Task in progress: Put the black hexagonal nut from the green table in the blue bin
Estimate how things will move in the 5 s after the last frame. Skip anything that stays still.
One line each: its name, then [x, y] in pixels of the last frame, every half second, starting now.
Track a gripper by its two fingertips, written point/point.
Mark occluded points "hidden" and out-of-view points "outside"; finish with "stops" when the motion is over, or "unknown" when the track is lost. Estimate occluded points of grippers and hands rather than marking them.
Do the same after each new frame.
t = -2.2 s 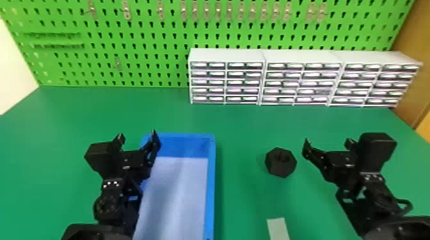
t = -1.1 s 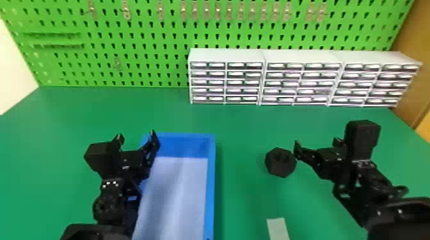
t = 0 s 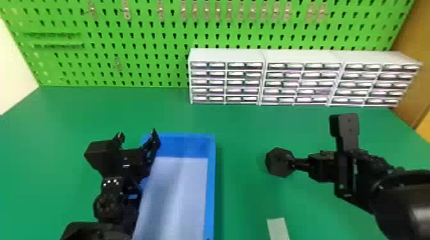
robot's right gripper: [287, 158]/[318, 154] [286, 162]/[317, 157] [286, 166]/[317, 160] [284, 161]/[314, 155] [283, 157]/[312, 150] [276, 154]/[302, 146] [270, 157]/[293, 147] [266, 165]/[287, 154] [262, 170]/[283, 159] [262, 161]/[283, 150] [258, 167]/[278, 156]

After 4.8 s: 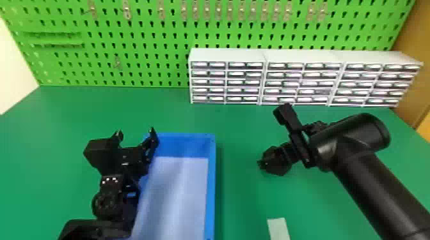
black hexagonal nut: [277, 161] [278, 162] [279, 164] [279, 165] [284, 164] [291, 156] [294, 130] [265, 126] [237, 121] [211, 120] [197, 132]
robot's right gripper: [259, 165]/[279, 153] [259, 171]/[279, 159] [261, 178]/[277, 169] [266, 176]/[272, 173] [271, 172]/[277, 169] [279, 159]/[284, 158] [281, 132]/[286, 130] [260, 111]/[265, 109] [225, 113]/[230, 110] [195, 127]/[200, 124] [177, 141]/[182, 138]

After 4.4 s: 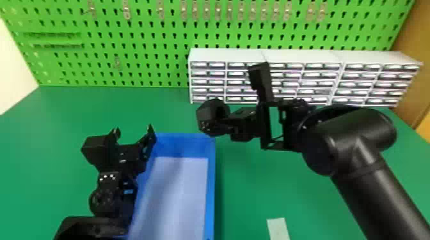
black hexagonal nut: [214, 117] [200, 130] [186, 142] [178, 155] [176, 158] [160, 191] [159, 200] stops
robot's right gripper: [200, 123]/[205, 121] [179, 139]/[184, 135] [171, 151]/[176, 147] [165, 164]/[170, 159] [164, 167]/[169, 163] [162, 172]/[178, 159] [170, 172]/[192, 153] [196, 146]/[218, 134] [224, 124]/[247, 117] [249, 108]/[275, 103] [277, 99]/[309, 96]

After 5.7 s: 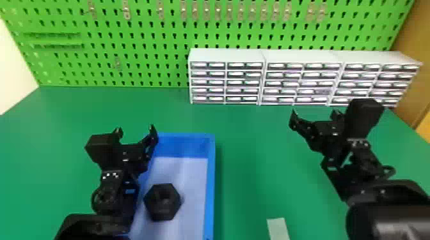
robot's left gripper: [122, 128]/[151, 125] [122, 128]/[151, 125] [123, 129]/[153, 126] [125, 129]/[155, 126] [128, 130]/[157, 127] [126, 131]/[155, 128] [124, 131]/[153, 128] [126, 130]/[155, 128] [129, 130]/[159, 129] stops
robot's right gripper: [294, 111]/[331, 112] [292, 125]/[328, 124] [293, 126]/[329, 127] [293, 127]/[329, 128] [293, 128]/[330, 128] [294, 129]/[331, 129] [296, 130]/[333, 130] stops

